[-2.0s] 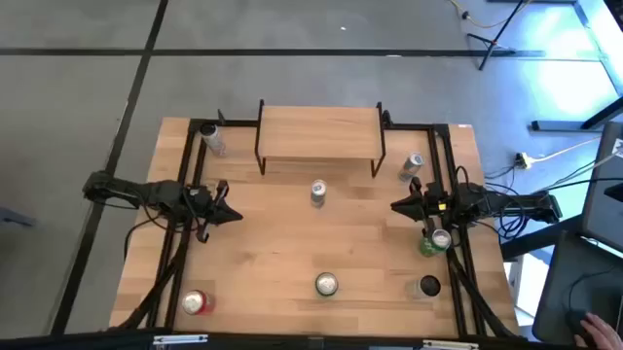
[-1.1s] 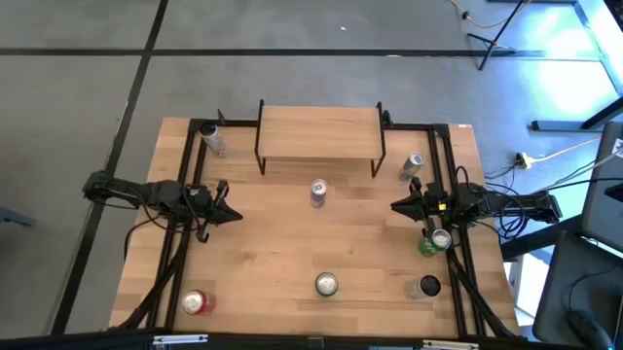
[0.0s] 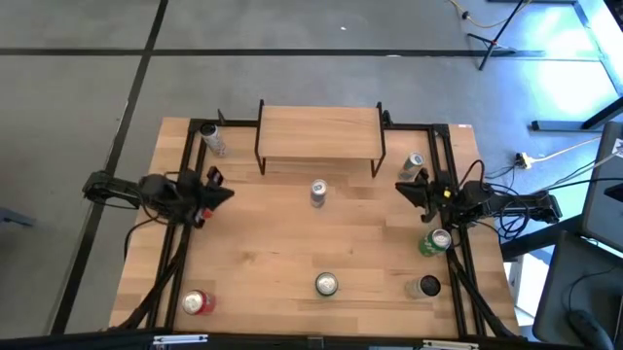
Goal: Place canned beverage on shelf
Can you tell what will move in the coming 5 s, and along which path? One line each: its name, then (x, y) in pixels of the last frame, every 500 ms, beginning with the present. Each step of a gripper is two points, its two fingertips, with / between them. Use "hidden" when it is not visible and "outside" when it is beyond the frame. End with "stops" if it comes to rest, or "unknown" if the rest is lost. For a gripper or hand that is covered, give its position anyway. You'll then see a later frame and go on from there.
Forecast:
slim silver and blue can: (318, 193) (318, 193) (318, 193) (318, 193) (318, 193) (318, 193) (318, 193) (318, 193) (318, 194) (314, 191) (306, 168)
robot's left gripper: (234, 192)/(234, 192) (227, 159)/(227, 159) (275, 142)/(275, 142) (314, 143)/(319, 151) (330, 162)/(339, 181) (319, 166)/(330, 181) (319, 173)/(330, 187) (316, 177)/(326, 191) (314, 182)/(323, 194) (314, 185)/(320, 195) (308, 160)/(312, 172)

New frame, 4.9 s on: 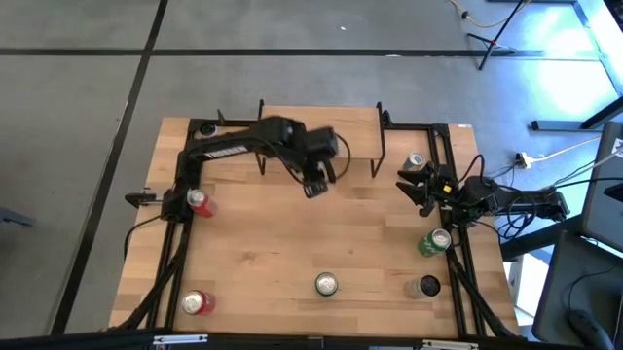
slim silver and blue can: (311, 175) (289, 139) (274, 113) (271, 107) stops
robot's left gripper: (313, 165)/(318, 177) (288, 126)/(293, 138) (271, 99)/(276, 109) (267, 97)/(272, 107) (268, 96)/(274, 108) (267, 84)/(275, 98) (277, 87)/(286, 102) (300, 121)/(307, 140) (303, 132)/(310, 151) stops
robot's right gripper: (396, 183)/(397, 175) (386, 187)/(388, 177) (385, 187)/(387, 178) (386, 182)/(389, 173) (386, 182)/(390, 173) (386, 182)/(390, 173) (399, 167)/(406, 159) (417, 155)/(429, 150) (413, 157)/(430, 151) (407, 157)/(423, 151) (406, 156)/(422, 150)

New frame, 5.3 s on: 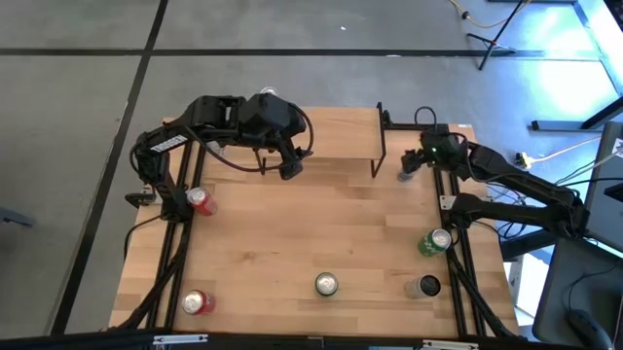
slim silver and blue can: (411, 167) (410, 168) (410, 168) (408, 168) (382, 179) (351, 192) (319, 205) (309, 210) stops
robot's left gripper: (304, 132)/(310, 152) (304, 132)/(310, 152) (304, 132)/(310, 152) (304, 137)/(310, 157) (289, 159)/(293, 178) (272, 166)/(273, 183) (263, 178)/(264, 193) (271, 192)/(273, 206) (280, 192)/(284, 216) (301, 192)/(306, 216) (306, 195)/(313, 218)
robot's right gripper: (406, 151)/(423, 145) (405, 161)/(421, 155) (403, 167)/(419, 161) (405, 168)/(414, 164) (391, 187)/(397, 180) (350, 207)/(354, 197) (315, 209)/(318, 198) (306, 216)/(309, 201) (313, 208)/(318, 185) (353, 193)/(359, 168) (369, 188)/(374, 161)

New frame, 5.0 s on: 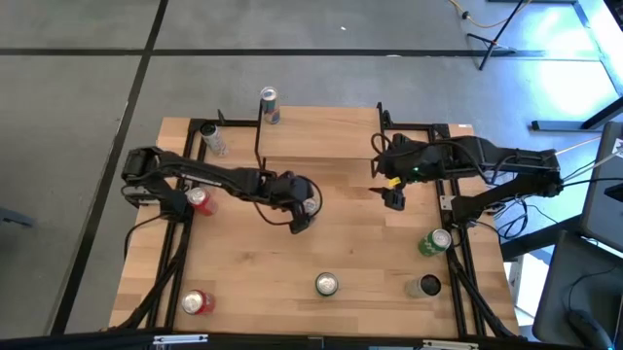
slim silver and blue can: (309, 211) (310, 212) (303, 192) (283, 142) (268, 125) stops
robot's left gripper: (306, 195)/(313, 218) (309, 199)/(313, 213) (302, 184)/(305, 196) (280, 126)/(286, 138) (267, 115)/(275, 124) (267, 117)/(276, 129) (268, 96)/(279, 111) (290, 143)/(295, 164) (298, 215)/(302, 237) (272, 264)/(272, 289) (251, 284)/(248, 311)
robot's right gripper: (369, 188)/(374, 161) (369, 188)/(374, 162) (367, 186)/(373, 160) (359, 180)/(368, 155) (356, 181)/(366, 157) (356, 181)/(366, 157) (356, 181)/(366, 157) (353, 192)/(362, 168) (350, 244)/(352, 217) (332, 300)/(330, 271) (322, 299)/(324, 272)

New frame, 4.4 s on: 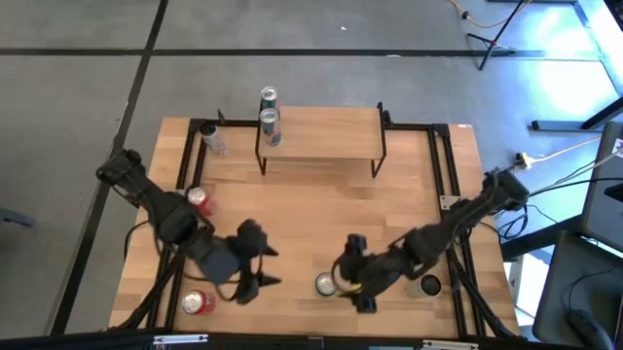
green soda can: (326, 285) (323, 282) (321, 280) (317, 262) (308, 183) (302, 144) (299, 131) (295, 119) stops
robot's left gripper: (278, 256)/(280, 279) (254, 281)/(252, 307) (248, 290)/(244, 317) (232, 268)/(225, 295) (231, 214)/(231, 240) (234, 182)/(240, 203) (235, 163)/(244, 185) stops
robot's right gripper: (336, 294)/(334, 264) (322, 297)/(324, 271) (321, 295)/(323, 275) (307, 272)/(311, 253) (296, 189)/(303, 172) (302, 131)/(310, 117) (296, 123)/(304, 110) (291, 121)/(299, 107) (292, 122)/(299, 109) (288, 121)/(298, 103) (287, 119)/(296, 102)

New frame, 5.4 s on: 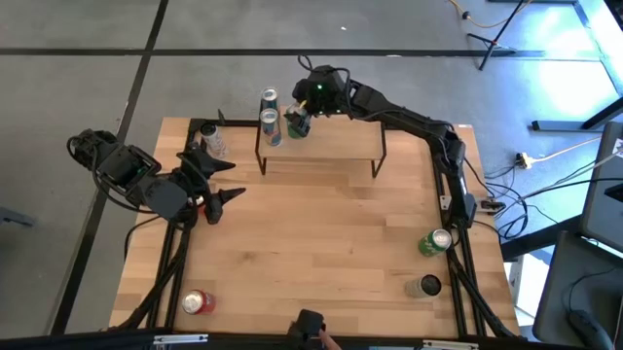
green soda can: (435, 243) (435, 243) (435, 243) (435, 243) (435, 243) (426, 241) (405, 237) (383, 233) (341, 227) (320, 221) (319, 220)
robot's left gripper: (236, 167)/(245, 188) (239, 169)/(248, 191) (249, 174)/(259, 194) (251, 163)/(262, 184) (251, 160)/(262, 180) (251, 160)/(262, 180) (251, 160)/(262, 181) (247, 177)/(251, 200) (229, 187)/(231, 208) stops
robot's right gripper: (285, 114)/(294, 97) (328, 136)/(334, 116) (371, 194)/(372, 170) (411, 217)/(418, 199) (431, 240)/(441, 223) (436, 246)/(446, 229) (436, 245)/(444, 230) (408, 240)/(413, 228) (347, 227)/(349, 213) (324, 230)/(325, 217) (319, 235)/(323, 211)

